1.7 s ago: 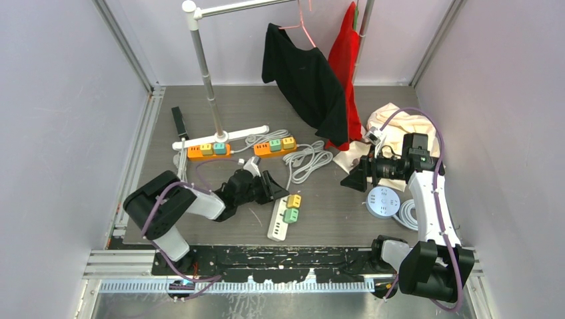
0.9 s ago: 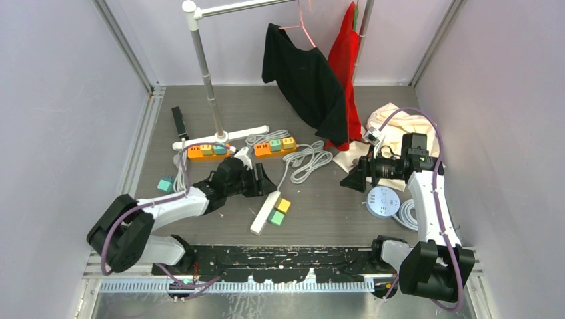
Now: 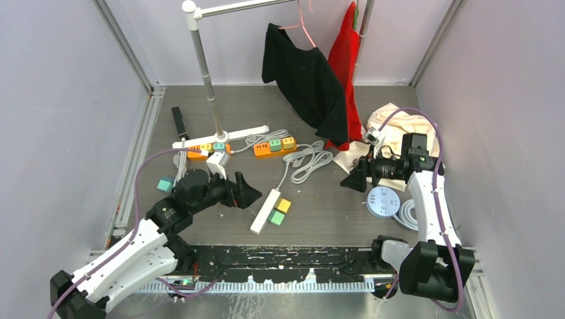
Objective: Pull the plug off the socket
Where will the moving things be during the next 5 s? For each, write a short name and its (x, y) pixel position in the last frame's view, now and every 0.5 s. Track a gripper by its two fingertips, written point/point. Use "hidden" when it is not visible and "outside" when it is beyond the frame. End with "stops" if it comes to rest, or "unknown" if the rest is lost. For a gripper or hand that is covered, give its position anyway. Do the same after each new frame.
white power strip: (265, 212) (265, 212) (266, 212) (271, 213) (284, 215) (297, 217) (301, 218) (301, 218) (305, 222) (305, 217) (305, 216)
yellow plug: (283, 205) hidden hidden (289, 209) (303, 207) (317, 207) hidden hidden hidden (319, 210) (319, 210)
green plug: (276, 218) hidden hidden (281, 221) (294, 218) (306, 218) (310, 218) (309, 218) (312, 222) (309, 217) (308, 216)
coiled grey power cord: (307, 160) (307, 160) (307, 160) (307, 160) (309, 161) (313, 162) (313, 162) (313, 162) (317, 164) stops
robot's left gripper: (243, 188)/(261, 193) (250, 208)/(271, 221) (255, 219)/(267, 228) (258, 224)/(264, 228) (274, 225)/(279, 227) (292, 233)/(295, 233) (295, 232)/(298, 231) (292, 231)/(298, 230) (274, 212)/(284, 220) (281, 218)/(288, 241) (285, 210)/(293, 234)
robot's right gripper: (341, 183)/(349, 173) (341, 183)/(350, 173) (341, 183)/(350, 173) (341, 183)/(350, 173) (339, 201)/(344, 180) (334, 210)/(325, 186) (327, 217)/(318, 200) (321, 210)/(316, 203) stops

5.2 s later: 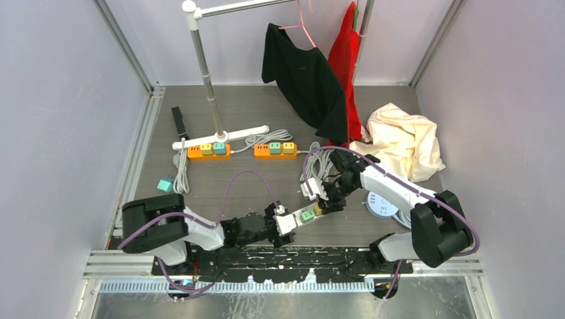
yellow plug: (319, 210) (319, 210) (319, 210) (318, 210) (319, 209) (321, 209) (324, 209) (322, 208) (324, 202) (328, 194) (333, 188)
robot's left gripper: (288, 210)/(295, 231) (297, 213)/(303, 227) (297, 214)/(303, 226) (296, 215)/(302, 227) (295, 215)/(301, 227) (298, 216)/(304, 228) (299, 217)/(305, 229) (298, 218)/(303, 230) (296, 218)/(302, 230) (294, 219)/(300, 230) (291, 220)/(298, 233)
robot's right gripper: (323, 213)/(320, 205) (323, 213)/(320, 205) (323, 214)/(320, 205) (321, 215)/(317, 206) (321, 214)/(318, 206) (323, 212)/(321, 205) (325, 213)/(322, 206) (323, 216)/(320, 208) (325, 206)/(322, 199) (330, 199)/(329, 192) (330, 193)/(331, 187)

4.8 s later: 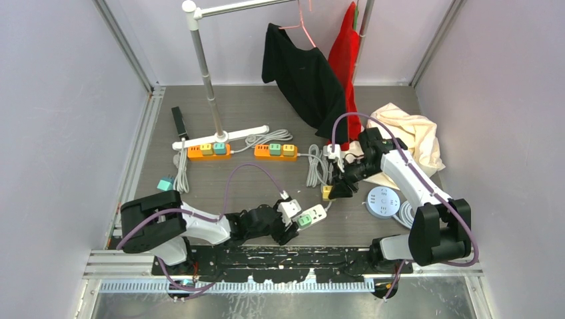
yellow plug: (328, 192) (345, 178) (358, 183) (358, 182) (358, 182) hidden hidden hidden hidden hidden hidden
robot's right gripper: (329, 196)/(329, 190) (344, 183)/(347, 177) (357, 186)/(362, 182) (361, 182)/(372, 175) (347, 196)/(350, 179) (318, 222)/(310, 204) (313, 223)/(308, 212) (315, 220)/(312, 212) (311, 222)/(308, 215) (314, 222)/(310, 214) (316, 223)/(312, 215)

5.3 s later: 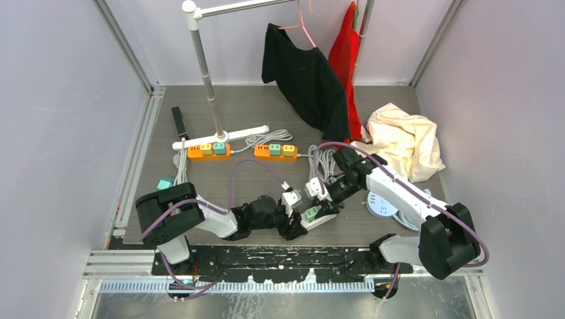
white power strip: (313, 219) (301, 214) (299, 216) stops
green plug: (313, 213) (328, 205) (327, 200) (324, 202) (322, 204) (320, 205) (310, 208) (243, 183) (219, 180) hidden hidden
robot's left gripper: (300, 219)/(306, 230) (286, 214)/(296, 226) (278, 205)/(290, 222) (295, 207)/(303, 223) (314, 202)/(321, 212) (323, 209)/(324, 212) (310, 212)/(313, 216) (237, 187)/(242, 187) (218, 182)/(223, 180) (195, 155)/(198, 151) (182, 191)/(185, 185)
robot's right gripper: (315, 216)/(311, 208) (331, 209)/(329, 203) (328, 202)/(327, 195) (327, 206)/(325, 199) (324, 206)/(321, 201) (324, 208)/(321, 202) (328, 212)/(319, 192) (327, 200)/(330, 179) (326, 194)/(331, 174) stops

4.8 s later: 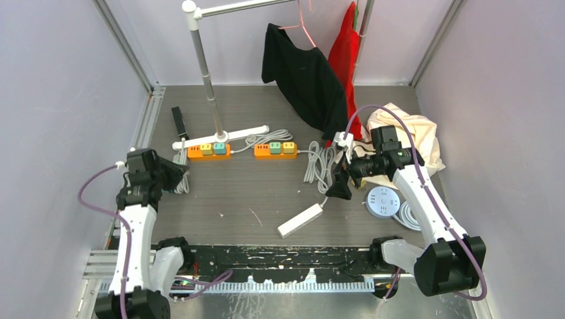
white power strip: (300, 220) (300, 220) (300, 220) (300, 220) (300, 220) (300, 220) (300, 219) (299, 209) (299, 199) (306, 193) (312, 190)
coiled grey power cord: (319, 166) (319, 166) (319, 166) (319, 166) (319, 166) (319, 166) (319, 165) (318, 160) (317, 154) (315, 146) (314, 140)
robot's left gripper: (183, 174)/(186, 169) (186, 208)/(188, 202) (180, 219)/(186, 199) (192, 200)/(199, 178) (257, 205)/(272, 209) (280, 208)/(290, 226) (291, 211)/(301, 227) (292, 218)/(296, 224) (288, 200)/(293, 201) (292, 199)/(297, 198) (309, 193)/(314, 190)
robot's right gripper: (326, 193)/(333, 173) (325, 195)/(332, 174) (326, 194)/(332, 174) (327, 198)/(332, 176) (332, 202)/(334, 180) (333, 202)/(335, 180) (333, 203)/(335, 181) (333, 207)/(333, 184) (333, 209)/(332, 186) (332, 195)/(338, 174) (330, 188)/(340, 171)

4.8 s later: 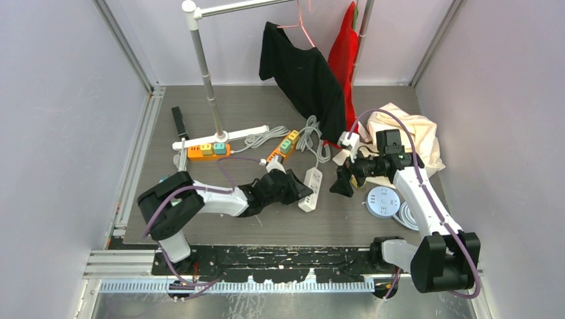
white power strip: (311, 189) (313, 192) (314, 194) (308, 195) (309, 195) (316, 193) (330, 191) (343, 189) (343, 189) stops
robot's left gripper: (305, 193)/(310, 191) (311, 196)/(317, 193) (303, 200)/(314, 197) (293, 202)/(306, 202) (287, 204)/(291, 205) (302, 207)/(303, 208) (341, 205)/(344, 205) (306, 193)/(321, 205) (254, 162)/(276, 174) (249, 160)/(269, 165) (261, 155)/(281, 163)
robot's right gripper: (330, 189)/(340, 171) (327, 188)/(338, 174) (322, 186)/(335, 174) (320, 188)/(333, 176) (320, 192)/(331, 178) (327, 184)/(339, 171) (347, 159)/(369, 154) (349, 156)/(371, 150) (344, 155)/(359, 145) (341, 164)/(353, 154) (341, 163)/(353, 154)

